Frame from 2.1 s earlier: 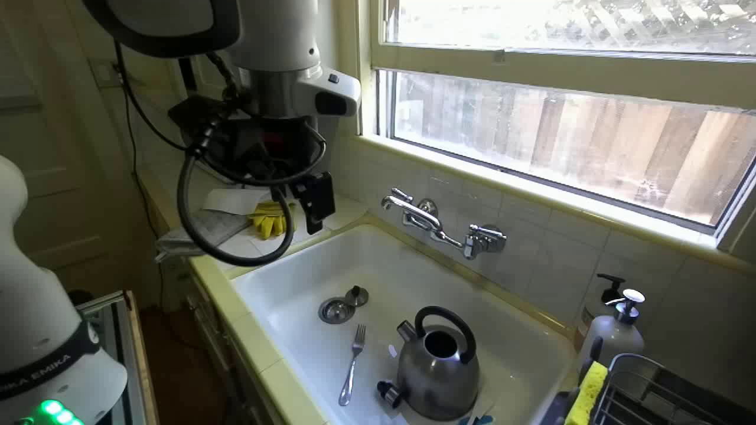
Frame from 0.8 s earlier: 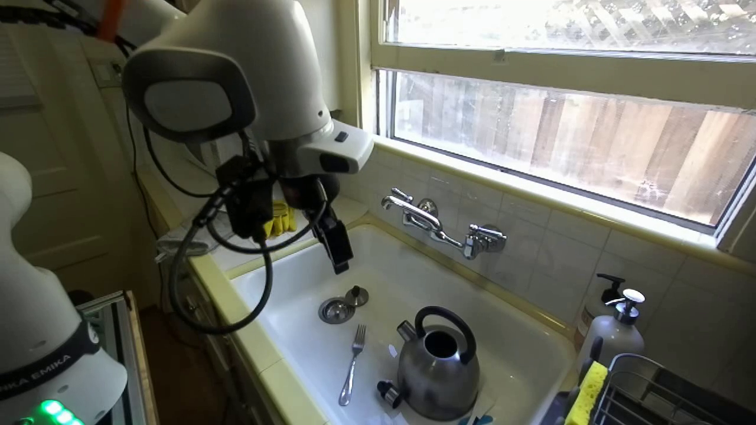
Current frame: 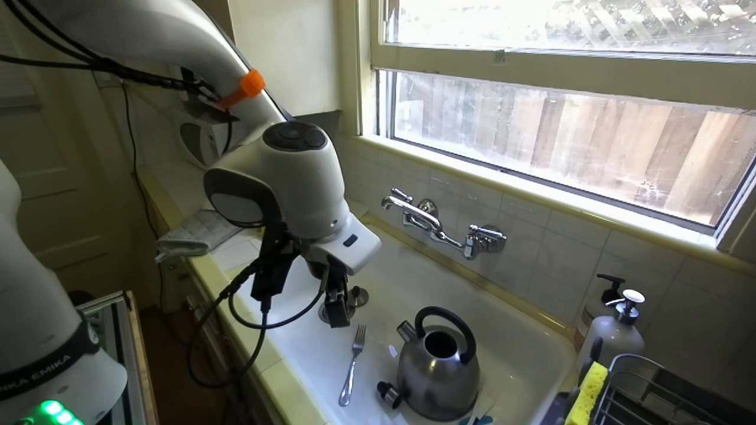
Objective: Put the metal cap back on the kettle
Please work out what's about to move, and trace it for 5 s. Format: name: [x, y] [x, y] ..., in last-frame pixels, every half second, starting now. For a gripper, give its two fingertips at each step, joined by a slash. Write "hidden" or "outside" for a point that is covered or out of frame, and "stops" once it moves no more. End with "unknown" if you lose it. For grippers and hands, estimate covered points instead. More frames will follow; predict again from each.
metal cap with black knob: [389, 393] [389, 393] [389, 393] [389, 393] [389, 393] [389, 393] [389, 393] [388, 394] [385, 389] [378, 366] [371, 334]
gripper: [344, 323]/[342, 283] [351, 344]/[352, 304] [356, 376]/[357, 337] [359, 387]/[358, 348] [363, 394]/[364, 356] [377, 396]/[376, 360] [384, 405]/[383, 371] [385, 400]/[385, 385] [378, 399]/[378, 384] [373, 371]/[372, 357] [361, 339]/[361, 326]

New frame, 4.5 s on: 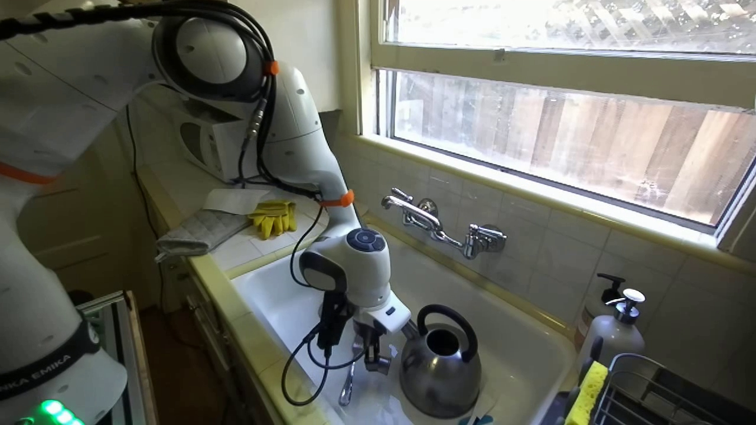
metal cap with black knob: [378, 364] [371, 332] [373, 309] [381, 306] [386, 309] [390, 312] [394, 316] [396, 319] stops
gripper: [372, 368]/[371, 354] [361, 337]/[361, 324] [367, 310]/[369, 297] [376, 306]/[380, 293] [381, 313]/[387, 300] [383, 310]/[390, 298] [387, 312]/[394, 300] [389, 317]/[397, 304] stops

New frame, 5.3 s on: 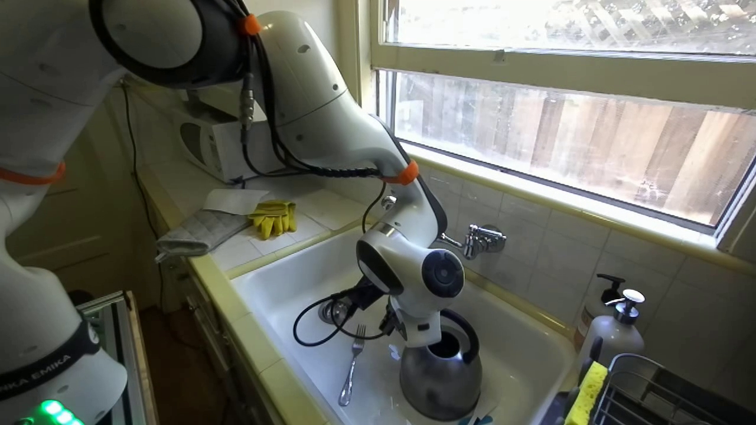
gripper: [387, 320]/[395, 307] [388, 320]/[396, 307] [385, 321]/[392, 308] [385, 322]/[392, 308] [386, 323]/[393, 309] [388, 324]/[395, 310] [388, 325]/[395, 311] [388, 326]/[395, 312] [389, 328]/[396, 314] [389, 334]/[397, 316] [388, 356]/[402, 322]

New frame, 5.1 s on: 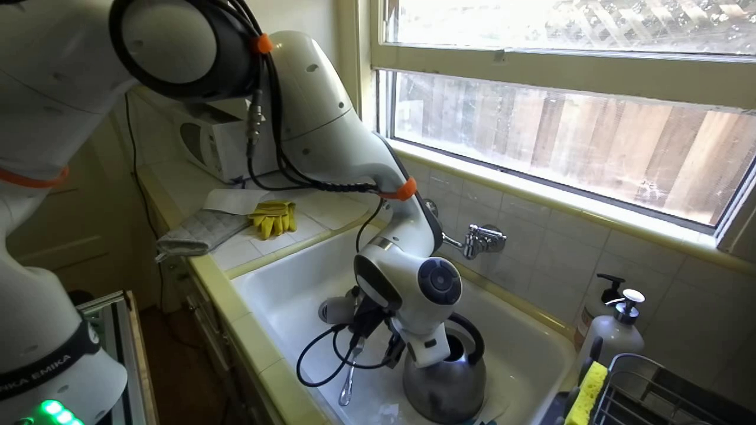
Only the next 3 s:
gripper: [389, 356]/[403, 322] [392, 350]/[403, 315] [388, 349]/[398, 313] [384, 349]/[390, 311] [374, 350]/[375, 312] [362, 346]/[354, 310] [356, 344]/[342, 311]

